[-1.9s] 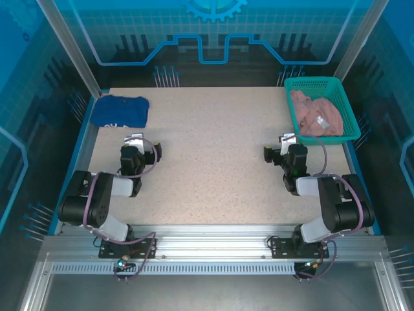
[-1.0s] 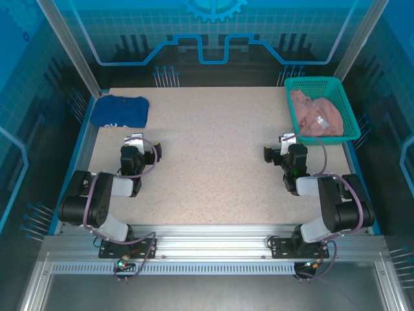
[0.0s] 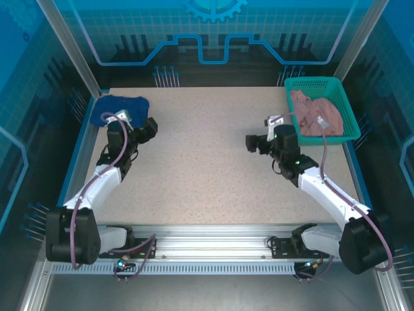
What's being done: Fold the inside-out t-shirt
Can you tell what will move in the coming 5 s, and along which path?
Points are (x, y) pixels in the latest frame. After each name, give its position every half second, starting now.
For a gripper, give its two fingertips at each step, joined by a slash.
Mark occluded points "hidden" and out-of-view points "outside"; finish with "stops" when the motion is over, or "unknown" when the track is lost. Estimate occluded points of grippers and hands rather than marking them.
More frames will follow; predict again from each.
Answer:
pink t-shirt: (316, 117) (316, 117) (316, 117) (308, 108) (279, 77) (249, 110) (220, 144) (209, 157) (217, 117) (215, 128) (215, 139)
robot's left gripper: (133, 130)/(151, 121) (176, 135)/(194, 132) (191, 141)/(210, 140) (189, 140)/(208, 139) (173, 140)/(193, 138) (145, 143)/(166, 138) (166, 163)/(184, 159) (186, 169)/(187, 169) (139, 101)/(140, 101) (131, 101)/(131, 101) (162, 111)/(162, 111)
robot's right gripper: (251, 136)/(274, 133) (310, 114)/(332, 122) (307, 117)/(321, 121) (311, 115)/(312, 115) (281, 79)/(282, 79) (216, 140)/(230, 136) (233, 156)/(246, 154) (238, 149)/(238, 149) (286, 80)/(287, 80) (291, 91)/(291, 91) (269, 87)/(278, 85)

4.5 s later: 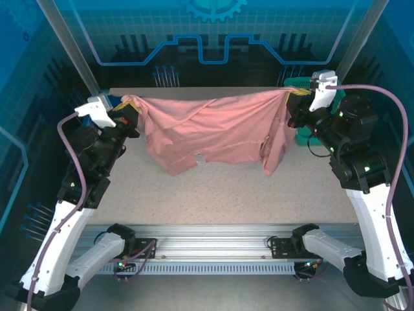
pink t-shirt: (215, 128) (215, 139) (215, 151) (215, 160) (218, 161) (220, 161) (227, 157) (234, 153) stops
robot's left gripper: (131, 101)/(132, 101) (161, 110)/(161, 110) (172, 125)/(172, 125) (166, 124)/(167, 124) (168, 127)/(168, 127) (171, 134)/(171, 133) (173, 143)/(173, 143) (175, 150)/(175, 150) (175, 149)/(175, 149) (174, 148)/(174, 148) (172, 147)/(172, 147)
robot's right gripper: (291, 91)/(291, 91) (270, 86)/(279, 85) (201, 169)/(210, 158) (193, 186)/(198, 178) (236, 175)/(236, 175) (231, 174)/(243, 171) (252, 164)/(256, 163) (231, 163)/(239, 159) (203, 190)/(213, 183) (203, 185)/(206, 183) (213, 166)/(214, 166)

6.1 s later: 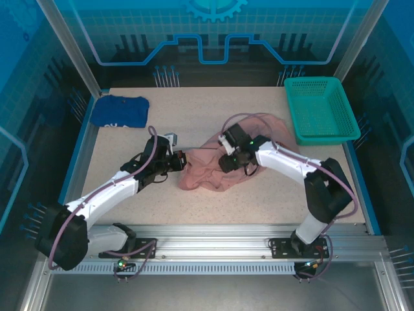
pink t-shirt: (238, 153) (238, 153) (238, 153) (237, 153) (231, 147) (218, 122) (211, 147) (212, 60) (211, 87) (212, 142) (215, 148)
robot's left gripper: (185, 158)/(185, 158) (185, 158)/(185, 158) (185, 159)/(185, 159) (184, 158)/(184, 158) (168, 152)/(168, 152) (136, 100)/(136, 100) (136, 86)/(136, 86) (119, 9)/(119, 9) (158, 115)/(158, 115) (177, 186)/(189, 186) (222, 181)/(232, 194)
robot's right gripper: (225, 165)/(234, 160) (225, 168)/(234, 163) (229, 163)/(234, 161) (234, 164)/(236, 163) (250, 149)/(250, 149) (301, 88)/(302, 88) (308, 94)/(308, 94) outside (290, 93)/(290, 93) (277, 164)/(285, 166) (273, 160)/(284, 162)

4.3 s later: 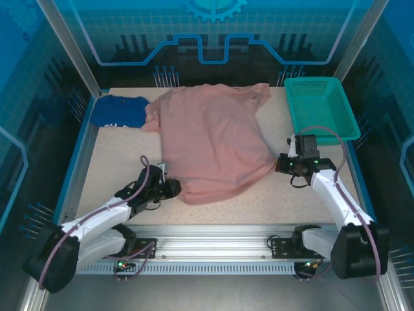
pink t-shirt: (210, 138) (215, 148) stops
robot's left gripper: (176, 186)/(180, 186) (196, 178)/(212, 186) (232, 184)/(240, 199) (237, 188)/(240, 194) (236, 184)/(240, 192) (238, 192)/(239, 195) (238, 191)/(239, 192) (238, 187)/(239, 189) (238, 187)/(239, 188) (240, 190)/(246, 201) (244, 185)/(249, 196)

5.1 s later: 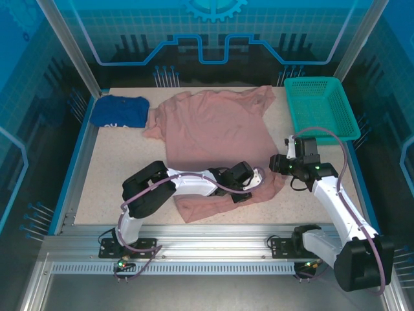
pink t-shirt: (215, 148) (215, 148) (215, 148) (215, 147) (213, 145) (214, 143) (217, 148) (208, 146) (205, 146) (217, 145) (226, 147)
robot's left gripper: (244, 186)/(248, 195) (243, 185)/(246, 189) (243, 184)/(244, 184) (232, 157)/(232, 157) (232, 144)/(232, 144) (230, 142)/(230, 142) (252, 136)/(252, 136) (241, 121)/(241, 121) (196, 101)/(196, 101) (167, 123)/(167, 123) (169, 153)/(170, 153)
robot's right gripper: (273, 162)/(284, 163) (273, 162)/(284, 163) (273, 162)/(284, 163) (239, 192)/(247, 186) (222, 176)/(231, 170) (226, 157)/(238, 152) (215, 145)/(229, 140) (214, 150)/(229, 144) (224, 155)/(225, 155) (222, 135)/(222, 135) (243, 109)/(243, 109)

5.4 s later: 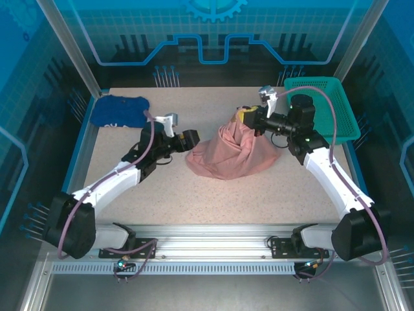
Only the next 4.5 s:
pink t-shirt: (234, 148) (233, 145) (234, 147) (234, 161) (236, 161) (241, 158) (246, 162) (251, 171) (254, 172) (255, 172)
robot's left gripper: (185, 137)/(199, 135) (214, 137)/(215, 137) (187, 167)/(193, 164) (201, 154)/(213, 154) (216, 161)/(223, 162) (219, 152)/(219, 152) (217, 144)/(223, 146) (230, 167)/(239, 171) stops
robot's right gripper: (239, 113)/(240, 113) (239, 114)/(240, 114) (246, 106)/(246, 106) (246, 132)/(246, 132) (247, 132)/(248, 132) (253, 128)/(254, 128) (259, 125)/(259, 125) (271, 160)/(271, 160) (282, 166)/(282, 166) (288, 166)/(289, 166)

